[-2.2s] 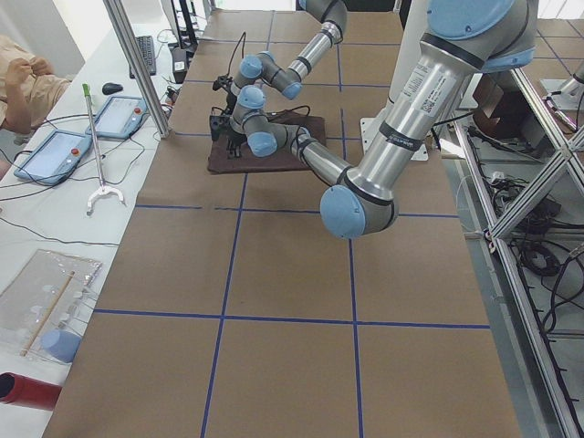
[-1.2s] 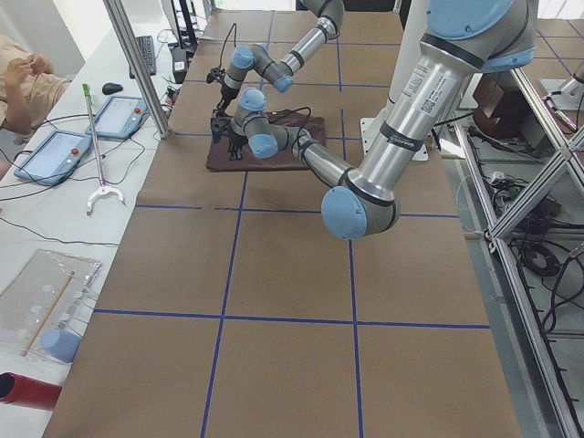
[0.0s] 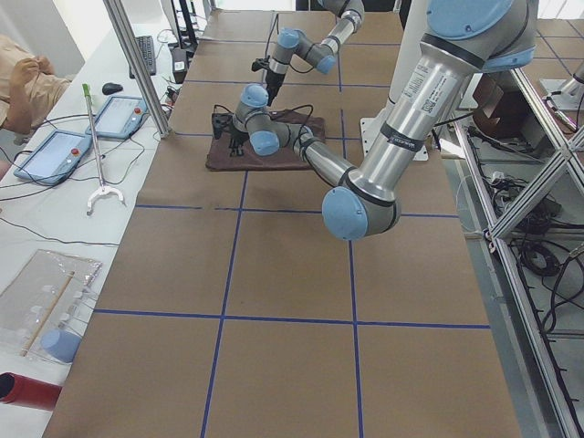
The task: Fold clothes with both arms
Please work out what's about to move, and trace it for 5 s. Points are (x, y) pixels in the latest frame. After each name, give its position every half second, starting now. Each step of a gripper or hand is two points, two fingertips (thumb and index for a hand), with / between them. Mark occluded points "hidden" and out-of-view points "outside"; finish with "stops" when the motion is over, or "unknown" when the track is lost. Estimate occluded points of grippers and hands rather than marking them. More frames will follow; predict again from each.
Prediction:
robot's left gripper: (232, 156)/(231, 148) (233, 155)/(232, 147) (233, 154)/(232, 146) (233, 156)/(232, 148) (234, 157)/(233, 149) (234, 157)/(233, 149) (234, 157)/(233, 149) (236, 157)/(235, 149) (239, 158)/(238, 149) (280, 150)/(277, 141) (322, 163)/(317, 154)
robot's right gripper: (262, 111)/(268, 107) (297, 117)/(305, 112) (308, 120)/(316, 116) (314, 120)/(321, 116) (316, 122)/(323, 117) (314, 122)/(321, 117) (313, 123)/(319, 118) (316, 120)/(317, 120) (316, 118)/(316, 118) (318, 111)/(318, 111) (319, 110)/(319, 110)

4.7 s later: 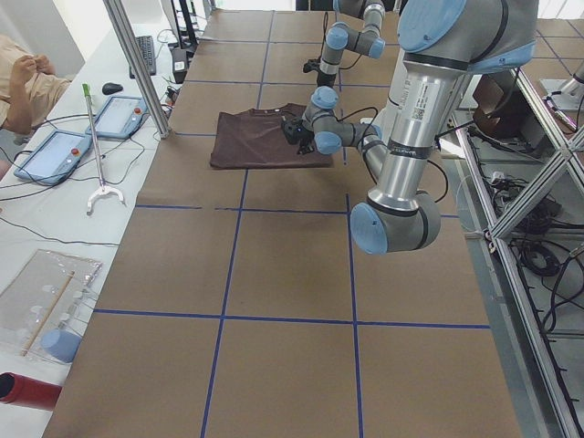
dark brown T-shirt: (270, 139) (271, 138) (271, 138) (271, 138) (273, 137) (275, 137) (282, 135) (288, 132) (284, 133) (279, 134) (276, 134)
human hand on the left: (33, 66)/(32, 58) (32, 67)/(33, 60) (32, 67)/(33, 60) (33, 67)/(33, 59) (32, 66)/(32, 59) (32, 65)/(31, 58) (20, 61)/(17, 54) (7, 57)/(3, 50) (17, 61)/(16, 54) (27, 65)/(28, 58) (33, 68)/(34, 61)
robot's left gripper: (298, 153)/(294, 145) (328, 165)/(323, 157) (332, 166)/(327, 159) (332, 166)/(328, 159) (331, 165)/(329, 161) (331, 153)/(330, 153) (340, 130)/(340, 129) (322, 123)/(321, 123) (292, 123)/(292, 123) (267, 138)/(267, 138) (235, 150)/(231, 140)
robot's right gripper: (318, 110)/(318, 110) (319, 110)/(320, 110) (319, 110)/(320, 110) (319, 110)/(319, 110) (319, 110)/(319, 110) (321, 108)/(321, 108) (336, 90)/(337, 90) (324, 85)/(324, 85) (299, 91)/(300, 91) (269, 104)/(270, 103) (233, 102)/(239, 98)

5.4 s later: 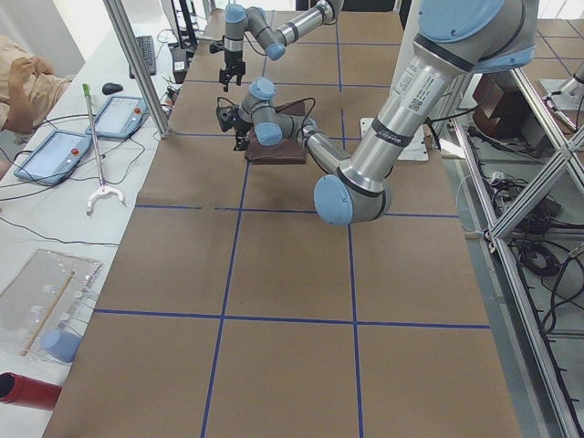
robot's left gripper: (235, 150)/(229, 130) (218, 190)/(225, 170) (177, 240)/(196, 218) (191, 298)/(211, 270) (211, 303)/(228, 273) (211, 297)/(228, 268) (215, 291)/(230, 261) (223, 281)/(231, 249) (222, 275)/(231, 244) (232, 276)/(240, 245) (239, 275)/(248, 244)
robot's right gripper: (228, 92)/(240, 86) (244, 67)/(249, 60) (267, 28)/(268, 23) (285, 18)/(285, 10) (287, 18)/(287, 10) (288, 18)/(288, 10) (288, 20)/(288, 12) (288, 20)/(288, 13) (286, 18)/(286, 10) (285, 18)/(285, 11) (282, 17)/(281, 10)

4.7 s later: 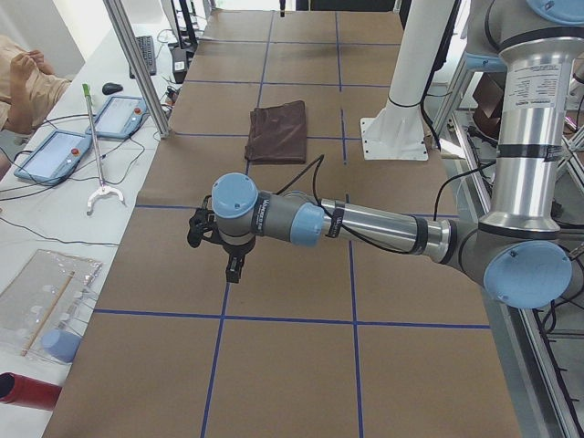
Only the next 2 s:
robot's left gripper: (236, 276)/(244, 244) (239, 273)/(248, 243) (236, 269)/(246, 240) (235, 262)/(247, 234) (236, 260)/(248, 232)

